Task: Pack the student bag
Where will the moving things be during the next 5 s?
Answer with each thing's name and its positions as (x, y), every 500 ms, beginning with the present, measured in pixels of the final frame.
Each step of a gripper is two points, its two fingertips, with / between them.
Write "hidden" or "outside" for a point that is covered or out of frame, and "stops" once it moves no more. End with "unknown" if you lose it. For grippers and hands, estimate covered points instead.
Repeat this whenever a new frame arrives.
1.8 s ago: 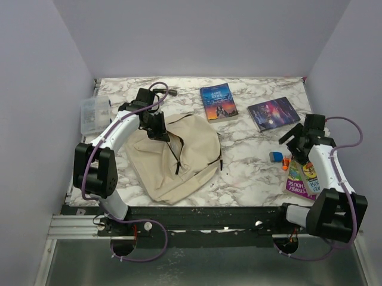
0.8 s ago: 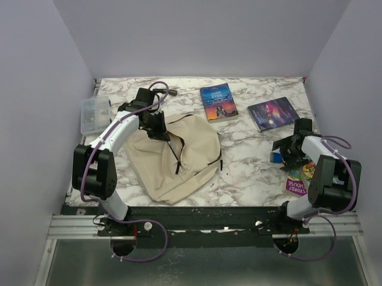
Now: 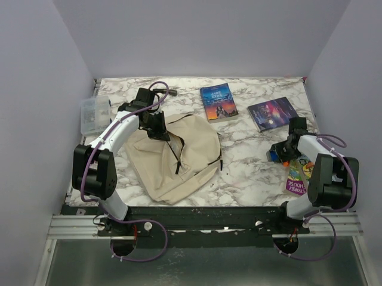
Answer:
small blue block: (273, 156) (226, 147) (188, 140) (182, 147) (177, 153) (177, 153) hidden (175, 153) stops
robot's right gripper: (272, 154)/(274, 160) (238, 139)/(244, 144) (180, 142)/(187, 142) (169, 146)/(180, 146) (178, 141)/(189, 142) (179, 150)/(182, 150) (165, 152)/(168, 153) (174, 144)/(181, 148) (219, 128)/(227, 132) (282, 143)/(294, 154) (280, 150)/(293, 161)

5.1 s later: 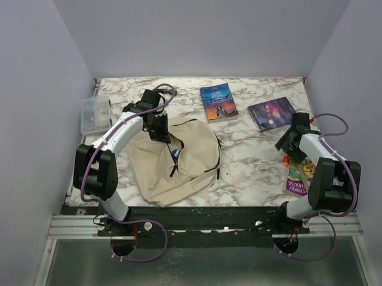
small orange item: (286, 160) (286, 160) (286, 160) (277, 162) (276, 162) (273, 161) (265, 159) (226, 156) (187, 153) (176, 154) hidden
robot's right gripper: (281, 151)/(294, 161) (283, 152)/(292, 159) (283, 152)/(291, 158) (274, 154)/(283, 160) (272, 152)/(285, 164) (265, 153)/(277, 164) (270, 158)/(276, 162) (257, 151)/(261, 153) (184, 147)/(188, 147) (171, 153)/(179, 153) (175, 152)/(181, 152)

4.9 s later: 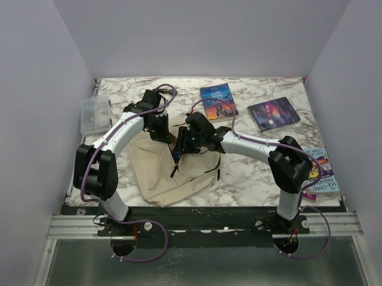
robot's left gripper: (171, 142)/(171, 142) (171, 142)/(171, 142) (167, 144)/(173, 144) (161, 161)/(173, 160) (168, 172)/(175, 171) (176, 175)/(180, 175) (180, 178)/(180, 178) (178, 170)/(178, 170) (173, 159)/(173, 159) (167, 128)/(167, 128) (165, 164)/(180, 157)
robot's right gripper: (174, 152)/(181, 153) (165, 155)/(169, 156) (181, 150)/(190, 150) (180, 180)/(190, 177) (178, 174)/(186, 171) (182, 176)/(186, 174) (182, 177)/(186, 175) (176, 177)/(184, 174) (177, 174)/(177, 174) (180, 179)/(180, 179) (180, 179)/(180, 179)

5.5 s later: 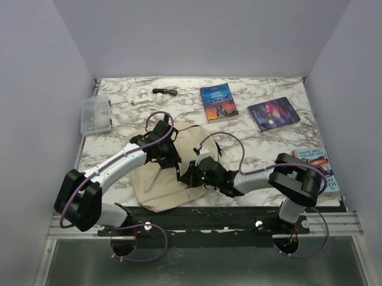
robot's left gripper: (174, 165)/(180, 161) (176, 162)/(176, 162) (167, 149)/(167, 149) (166, 128)/(166, 128) (167, 127)/(167, 127) (159, 129)/(176, 124) (172, 176)/(190, 172) (189, 179)/(204, 177) (189, 183)/(201, 180) (184, 182)/(196, 178) (177, 176)/(189, 173)
robot's right gripper: (180, 179)/(180, 179) (180, 179)/(180, 179) (178, 178)/(178, 178) (181, 180)/(181, 180) (181, 181)/(181, 181) (188, 175)/(206, 171) (216, 167)/(227, 167) (212, 184)/(221, 183) (208, 193)/(215, 191) (217, 186)/(217, 186) (218, 174)/(218, 174)

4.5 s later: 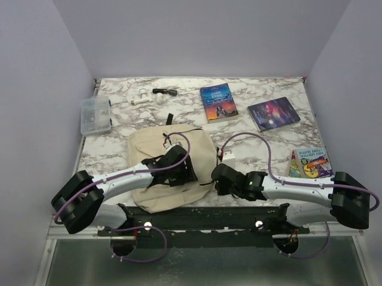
beige backpack: (172, 166) (171, 165) (170, 165) (171, 166) (172, 166) (173, 165) (176, 167) (177, 168) (177, 168) (178, 170) (178, 172)
robot's left gripper: (184, 182)/(196, 178) (176, 176)/(189, 173) (184, 170)/(199, 174) (202, 175)/(210, 179) (201, 176)/(201, 176) (196, 182)/(199, 183) (190, 163)/(203, 162) (205, 166)/(212, 166) (210, 168)/(210, 168) (202, 178)/(202, 178) (196, 176)/(199, 177)
robot's right gripper: (217, 185)/(217, 185) (218, 174)/(218, 174) (214, 175)/(214, 175) (212, 173)/(212, 173) (218, 158)/(218, 158) (219, 149)/(219, 149) (217, 161)/(217, 161) (216, 162)/(216, 162) (221, 156)/(221, 156) (222, 142)/(222, 142) (217, 143)/(217, 143)

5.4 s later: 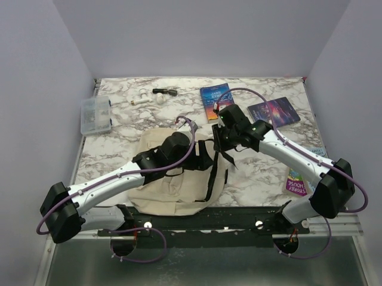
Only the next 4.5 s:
robot's left gripper: (199, 160)/(212, 162) (200, 151)/(216, 155) (217, 142)/(231, 158) (221, 144)/(228, 155) (218, 143)/(218, 143) (220, 141)/(220, 141) (208, 132)/(208, 132) (196, 128)/(196, 128) (196, 130)/(196, 130) (196, 132)/(196, 132)
robot's right gripper: (215, 148)/(220, 146) (222, 152)/(239, 155) (241, 150)/(254, 157) (248, 154)/(260, 162) (241, 163)/(254, 170) (211, 160)/(223, 163) (215, 162)/(215, 162) stops

